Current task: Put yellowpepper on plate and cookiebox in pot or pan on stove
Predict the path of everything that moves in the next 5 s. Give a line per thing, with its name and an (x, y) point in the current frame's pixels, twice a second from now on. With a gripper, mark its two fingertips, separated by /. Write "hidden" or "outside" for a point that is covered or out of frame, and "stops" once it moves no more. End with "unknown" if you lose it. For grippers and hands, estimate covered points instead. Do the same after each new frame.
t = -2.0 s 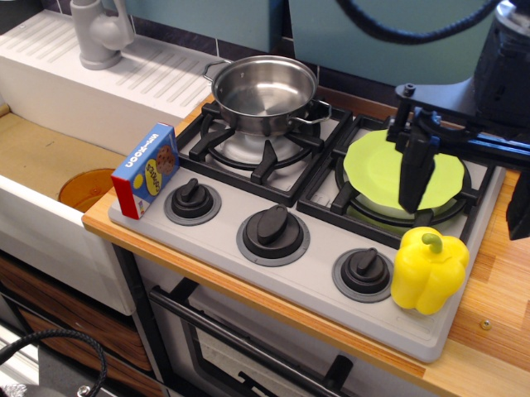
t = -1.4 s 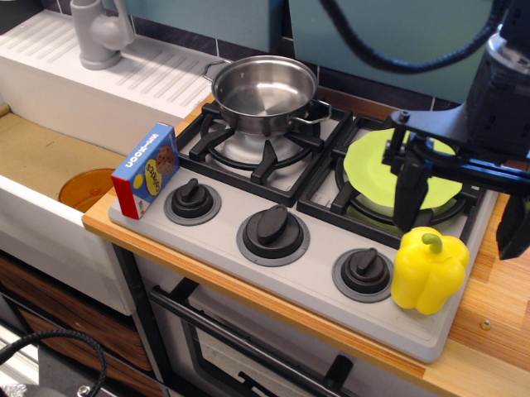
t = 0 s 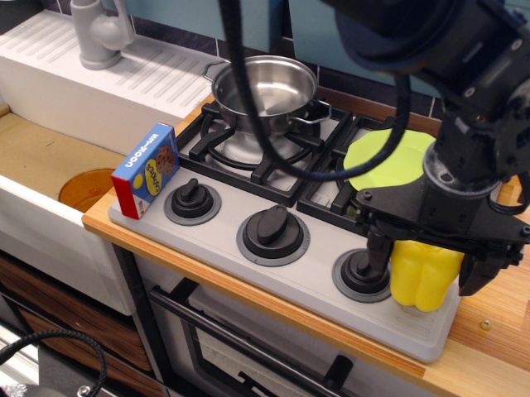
yellow bell pepper: (426, 267) (446, 246) (465, 226) (447, 144) (439, 123) (441, 145) (445, 160) (440, 158) (436, 155) stops
black robot gripper: (377, 270)/(465, 294) (397, 246)/(488, 272) (417, 222)/(510, 250) (402, 140)/(484, 161) (397, 120)/(470, 136) (402, 137)/(481, 154) (407, 149)/(489, 165) (405, 128)/(491, 148) (402, 108)/(493, 130) (417, 77)/(511, 110) (377, 74)/(470, 111)

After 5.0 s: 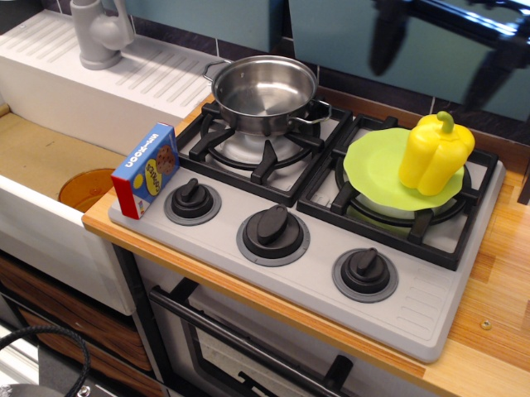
blue and red cookie box: (146, 170) (146, 170) (146, 170) (146, 170) (146, 170) (146, 170) (146, 170) (146, 170) (141, 171) (139, 143) (144, 45)
black robot gripper: (377, 74)/(470, 111) (248, 63)/(325, 102) (172, 44)/(239, 82) (119, 28)/(180, 64) (108, 29)/(169, 64) (126, 79)/(187, 111) (128, 103)/(189, 137) (114, 127)/(170, 159) (116, 169)/(158, 189) (124, 136)/(159, 156) (132, 41)/(167, 61)

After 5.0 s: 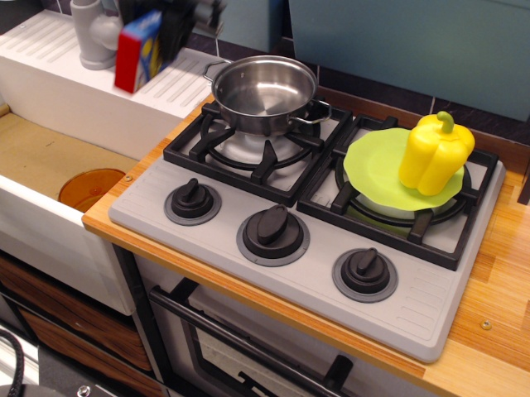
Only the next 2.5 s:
blue and red cookie box: (144, 45) (210, 52) (275, 58) (267, 90) (265, 97) (265, 97)
black robot gripper: (132, 41)/(167, 61) (197, 49)/(231, 65) (262, 56)/(295, 69) (236, 52)/(289, 71) (220, 49)/(278, 69) (226, 58)/(293, 81)

